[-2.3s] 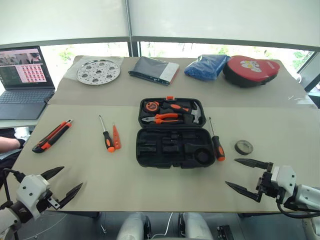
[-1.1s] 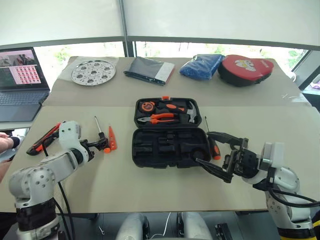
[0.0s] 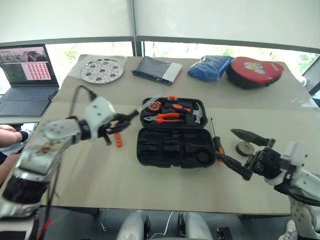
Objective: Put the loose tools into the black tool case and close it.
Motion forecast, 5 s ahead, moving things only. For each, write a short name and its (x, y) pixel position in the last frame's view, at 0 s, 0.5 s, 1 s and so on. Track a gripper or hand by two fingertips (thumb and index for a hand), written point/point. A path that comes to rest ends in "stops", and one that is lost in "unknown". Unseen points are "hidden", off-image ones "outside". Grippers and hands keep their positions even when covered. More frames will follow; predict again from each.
black and orange screwdriver: (135, 113) (164, 130) (167, 133) (167, 132) (167, 133) (167, 133) (167, 134) (168, 134) (167, 134) (167, 134) (165, 134)
black and orange screwdriver: (218, 142) (216, 141) (217, 141) (216, 140) (216, 140) (215, 140) (214, 140) (216, 141) (216, 140) (215, 142) (234, 130)
left gripper: (129, 116)/(130, 123) (163, 129)/(163, 133) (167, 132)/(167, 135) (167, 132)/(167, 135) (168, 132)/(168, 135) (159, 130)/(161, 138) (119, 133)/(126, 155) (123, 136)/(129, 164) (135, 134)/(142, 163) (136, 134)/(142, 163) (134, 136)/(142, 164)
right gripper: (230, 130)/(215, 152) (237, 141)/(222, 161) (233, 148)/(219, 167) (232, 149)/(217, 168) (233, 148)/(219, 166) (243, 149)/(226, 165) (263, 156)/(243, 165) (240, 149)/(231, 153) (221, 145)/(218, 147) (216, 150)/(214, 154) (234, 138)/(233, 140)
hand on the left: outside outside outside outside outside (5, 112)/(8, 108) (4, 112)/(8, 109) (3, 105)/(8, 102) (4, 100)/(7, 95) outside outside

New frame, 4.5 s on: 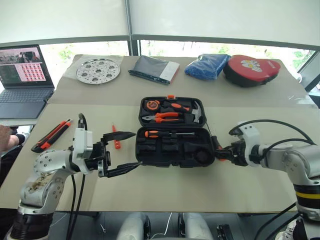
black tool case: (174, 133) (171, 133) (170, 133) (170, 133) (169, 133) (169, 133) (167, 134) (169, 134) (169, 134) stops
black and orange screwdriver: (167, 134) (165, 134) (164, 134) (163, 134) (163, 134) (162, 134) (161, 135) (162, 135) (163, 135) (164, 134) (166, 134)
black and orange screwdriver: (215, 142) (234, 130) (208, 134) (182, 137) (180, 138) (178, 140) (176, 141) (178, 141) (179, 140) (180, 140) (182, 140)
orange and black utility knife: (51, 136) (50, 137) (48, 137) (47, 137) (47, 138) (47, 138) (45, 139) (47, 138) (49, 137) (52, 136) (55, 135)
left gripper: (136, 134)/(142, 163) (134, 136)/(142, 164) (124, 137)/(134, 163) (114, 139)/(126, 161) (114, 140)/(127, 163) (113, 142)/(125, 164) (112, 143)/(125, 164) (72, 157)/(92, 170) (61, 159)/(84, 161) (83, 146)/(103, 147) (111, 131)/(125, 131)
right gripper: (216, 150)/(214, 154) (234, 138)/(233, 140) (213, 136)/(213, 140) (193, 133)/(193, 140) (186, 132)/(186, 138) (179, 132)/(179, 135) (173, 136)/(174, 138) (187, 125)/(185, 136) (216, 129)/(208, 150) (217, 128)/(208, 153) (210, 125)/(202, 152)

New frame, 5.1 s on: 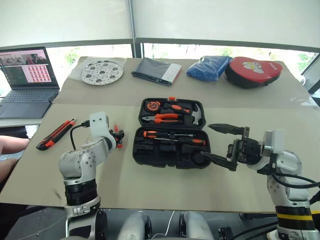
orange voltage tester pen: (118, 136) (106, 133) (156, 145) stops
orange and black utility knife: (56, 134) (49, 136) (50, 136) (51, 135) (49, 136) (49, 136) (51, 135) stops
left gripper: (114, 133)/(122, 131) (103, 131)/(110, 131) (153, 142)/(154, 148) (153, 141)/(155, 147) (153, 141)/(154, 146) (153, 140)/(152, 148) (159, 142)/(159, 145) (158, 142)/(158, 145) (158, 142)/(159, 145) (158, 143)/(159, 145) (105, 153)/(117, 156)
right gripper: (207, 125)/(201, 152) (210, 130)/(202, 157) (217, 140)/(211, 166) (215, 137)/(207, 163) (214, 136)/(206, 162) (213, 135)/(205, 161) (212, 135)/(204, 161) (211, 136)/(202, 161) stops

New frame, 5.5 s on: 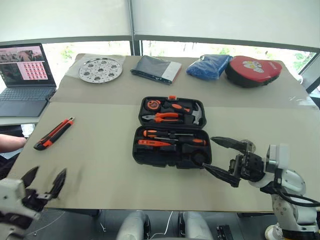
orange and black utility knife: (54, 134) (50, 136) (46, 138) (74, 142) (122, 148) (162, 153) (162, 154) stops
roll of black tape: (246, 146) (243, 146) (240, 145) (240, 145) (242, 146) stops
left gripper: (38, 166)/(66, 169) (34, 161)/(55, 160) (48, 138)/(60, 138) (78, 138)/(85, 140) (123, 145)/(126, 150) (162, 151)/(162, 159) (163, 150)/(163, 162) (164, 149)/(164, 164) (166, 151)/(167, 159) (164, 150)/(164, 154) (142, 144)/(144, 156)
right gripper: (210, 138)/(202, 164) (205, 140)/(196, 167) (199, 139)/(190, 167) (203, 142)/(196, 169) (213, 146)/(207, 173) (219, 151)/(214, 178) (218, 150)/(212, 177) (217, 150)/(211, 176) (216, 150)/(209, 175) (214, 149)/(206, 174) (242, 156)/(229, 176)

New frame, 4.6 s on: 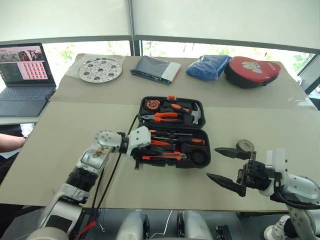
black tool case: (171, 133) (171, 133) (170, 133) (169, 133) (167, 133) (171, 133) (172, 134) (172, 137) (172, 142) (173, 147) (173, 147)
black and orange screwdriver: (166, 134) (165, 134) (165, 134) (163, 134) (161, 134) (165, 135) (166, 135) (165, 138) (165, 143) (165, 149) (166, 149)
black and orange screwdriver: (182, 140) (181, 140) (180, 140) (179, 140) (178, 140) (181, 141) (182, 141) (182, 144) (182, 149) (182, 154) (184, 155)
orange voltage tester pen: (155, 143) (154, 143) (154, 143) (152, 144) (151, 144) (155, 144) (155, 145) (155, 148) (155, 154) (155, 160) (156, 161)
orange and black utility knife: (163, 155) (163, 156) (162, 155) (161, 156) (160, 157) (164, 157) (164, 158) (164, 161) (165, 168) (165, 175) (166, 175)
roll of black tape: (245, 147) (244, 146) (242, 145) (232, 141) (221, 137) (198, 150) (202, 155) (201, 162) (202, 167) (203, 173) (204, 173)
left gripper: (163, 150)/(163, 152) (137, 143)/(139, 157) (115, 136)/(119, 159) (124, 138)/(127, 164) (133, 141)/(134, 168) (130, 148)/(132, 174) (127, 143)/(131, 167) (127, 140)/(131, 158) (132, 140)/(134, 151) (138, 141)/(137, 145) (132, 136)/(134, 140)
right gripper: (214, 149)/(206, 173) (249, 158)/(235, 176) (277, 158)/(258, 173) (249, 149)/(238, 159) (222, 139)/(218, 146) (195, 152)/(192, 159) (197, 152)/(196, 167) (196, 149)/(196, 165) (199, 145)/(199, 154) (202, 140)/(202, 143) (212, 135)/(210, 139)

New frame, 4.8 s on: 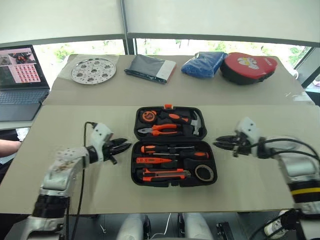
black tool case: (173, 147) (173, 147) (173, 147) (171, 146) (173, 152) (178, 164) (181, 172) (179, 169) (174, 160) (172, 150) (174, 151)
left gripper: (127, 140)/(131, 144) (140, 131)/(139, 134) (145, 127)/(142, 130) (144, 127)/(142, 130) (134, 131)/(134, 139) (119, 138)/(124, 153) (116, 139)/(120, 149) (131, 142)/(131, 144) (136, 147)/(135, 149) (139, 136)/(139, 137) (164, 134)/(164, 136)
right gripper: (215, 139)/(213, 143) (206, 129)/(205, 133) (201, 127)/(200, 131) (199, 126)/(198, 131) (209, 131)/(206, 138) (227, 139)/(220, 151) (238, 162)/(233, 170) (220, 182)/(219, 184) (200, 172)/(200, 174) (204, 160)/(204, 162) (201, 171)/(201, 172)

